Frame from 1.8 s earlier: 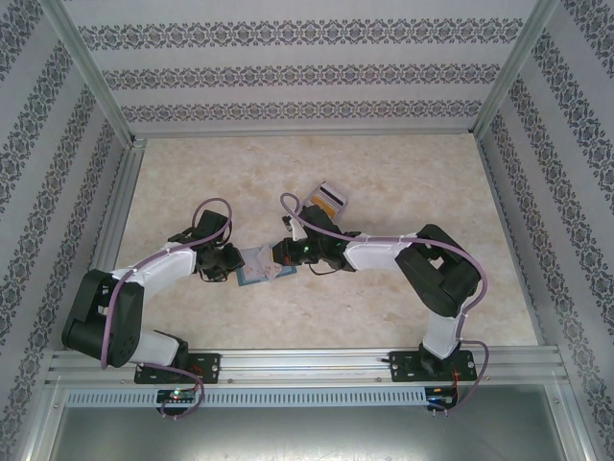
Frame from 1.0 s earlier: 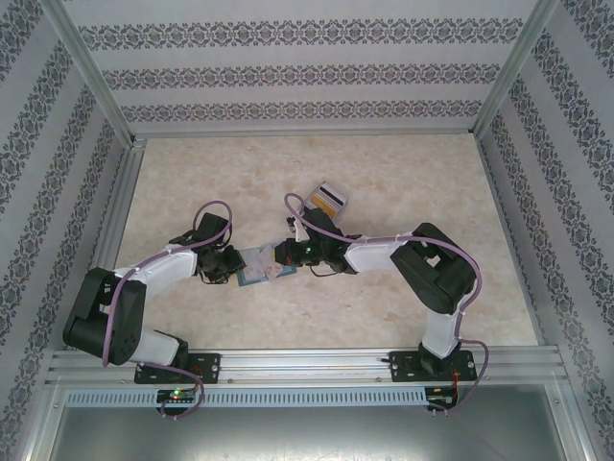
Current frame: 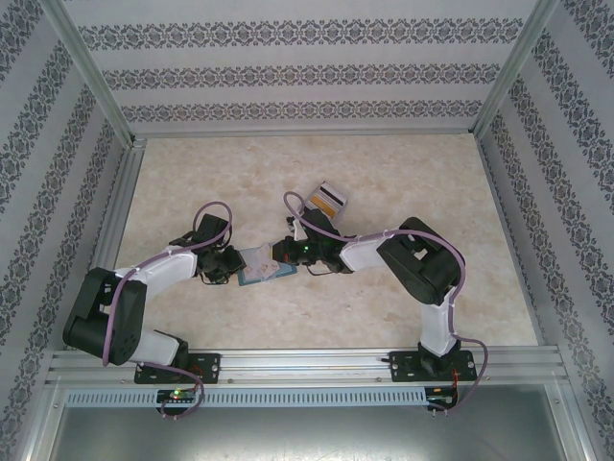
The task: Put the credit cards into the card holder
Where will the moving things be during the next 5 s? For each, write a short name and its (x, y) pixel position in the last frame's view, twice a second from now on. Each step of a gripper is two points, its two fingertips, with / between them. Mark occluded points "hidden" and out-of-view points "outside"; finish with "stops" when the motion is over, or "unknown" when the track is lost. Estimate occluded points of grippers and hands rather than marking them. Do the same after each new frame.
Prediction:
white and pink patterned card: (268, 260) (267, 259) (269, 258) (270, 256) (267, 256) (265, 257) (261, 259) (257, 260) (254, 262) stops
robot's right gripper: (271, 255)/(272, 255) (269, 253)/(270, 254) (268, 252)/(268, 252) (276, 252)/(276, 252) (274, 250)/(274, 251) (271, 250)/(271, 250) (270, 252)/(270, 252) (262, 255)/(264, 255) (258, 257)/(260, 257) stops

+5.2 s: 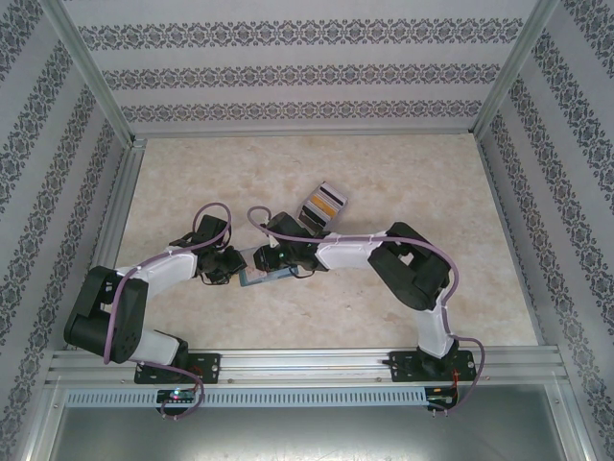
teal card holder: (268, 264) (268, 266) (267, 266) (267, 266) (267, 266) (267, 266) (267, 265) (258, 264) (257, 266) stops
robot's left gripper: (237, 271)/(242, 267) (235, 271)/(241, 268) (233, 272)/(239, 268) (233, 270)/(239, 266) (235, 272)/(241, 268) (235, 272)/(241, 268) (236, 272)/(242, 268) (236, 272)/(242, 268) (236, 272)/(242, 268) (223, 264)/(230, 260) (217, 266)/(223, 261)
robot's right gripper: (257, 262)/(263, 261) (260, 258)/(268, 257) (281, 260)/(288, 259) (288, 259)/(296, 257) (298, 273)/(308, 271) (294, 263)/(302, 261) (296, 259)/(298, 258) (270, 247)/(272, 246) (252, 260)/(255, 259) (241, 263)/(245, 262) (232, 261)/(239, 259)

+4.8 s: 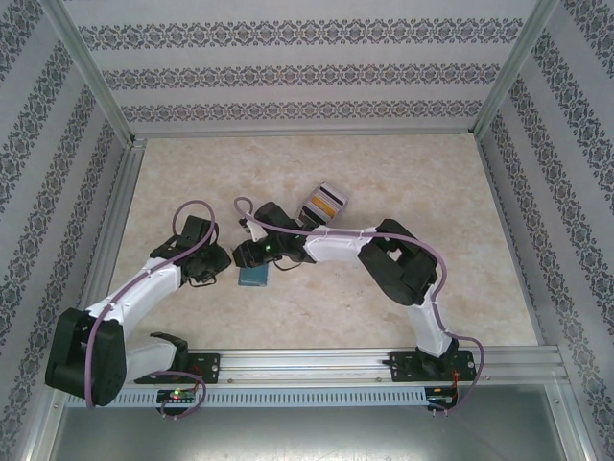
teal card holder: (254, 268) (253, 267) (253, 265) (253, 266) (251, 268) (248, 270) (248, 271) (248, 270) (247, 270) (269, 254) hidden
robot's left gripper: (218, 266)/(225, 261) (217, 265)/(224, 260) (225, 256)/(232, 252) (255, 243)/(261, 242) (242, 258)/(248, 257) (239, 267)/(239, 267) (239, 268)/(240, 268) (240, 268)/(240, 268) (235, 269)/(240, 267) (228, 264)/(237, 260) (227, 266)/(236, 262)
robot's right gripper: (235, 261)/(240, 260) (232, 260)/(240, 259) (247, 242)/(255, 241) (273, 256)/(282, 255) (276, 256)/(284, 255) (264, 269)/(274, 269) (251, 270)/(261, 271) (250, 270)/(259, 271) (250, 269)/(254, 270) (273, 255)/(276, 255) (308, 239)/(313, 236)

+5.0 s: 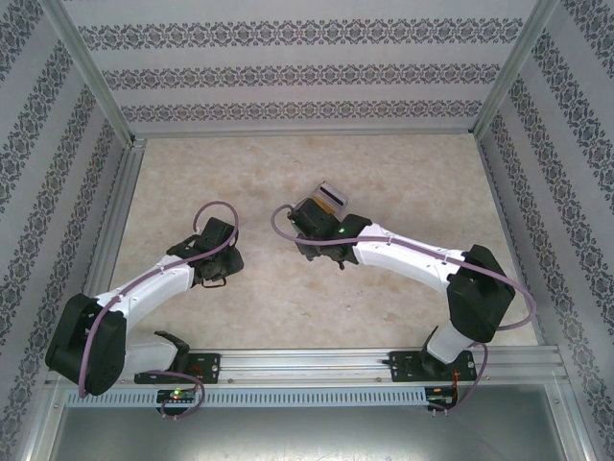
robot's left gripper: (227, 266)/(237, 262) (226, 267)/(235, 263) (227, 267)/(236, 264) (243, 266)/(250, 263) (264, 262)/(270, 259) (264, 263)/(271, 261) (265, 262)/(272, 259) stops
robot's right gripper: (309, 239)/(314, 236) (298, 255)/(304, 250) (274, 265)/(285, 257) (301, 235)/(312, 232) (302, 244)/(311, 241) (304, 246)/(308, 244) (306, 245)/(306, 245) (300, 249)/(300, 249) (294, 257)/(294, 256) (292, 261)/(293, 261) (293, 263)/(293, 262)

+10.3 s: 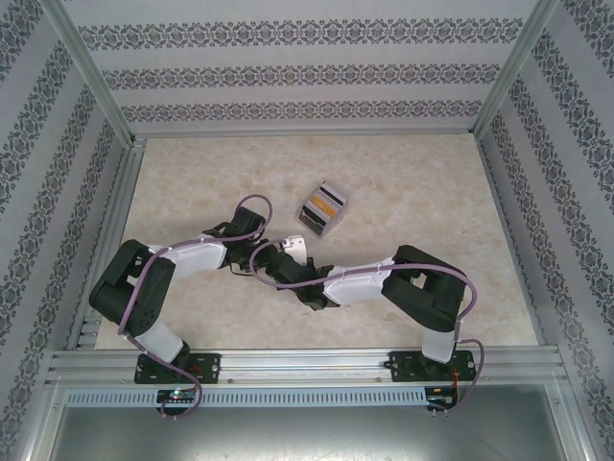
robot's left gripper: (270, 262)/(277, 260) (273, 255)/(280, 253) (253, 228)/(261, 224) (239, 228)/(247, 224) (216, 214)/(226, 209) (183, 214)/(204, 203) (159, 234)/(193, 219) (163, 228)/(197, 220) (179, 220)/(211, 219) (186, 219)/(217, 219) (186, 219)/(218, 219)
robot's right gripper: (290, 270)/(290, 269) (291, 276)/(294, 276) (294, 265)/(299, 264) (286, 247)/(293, 246) (290, 223)/(303, 218) (375, 205)/(399, 204) (421, 228)/(455, 239) (416, 228)/(450, 235) (423, 219)/(457, 227) (407, 214)/(437, 218) (392, 209)/(423, 208)

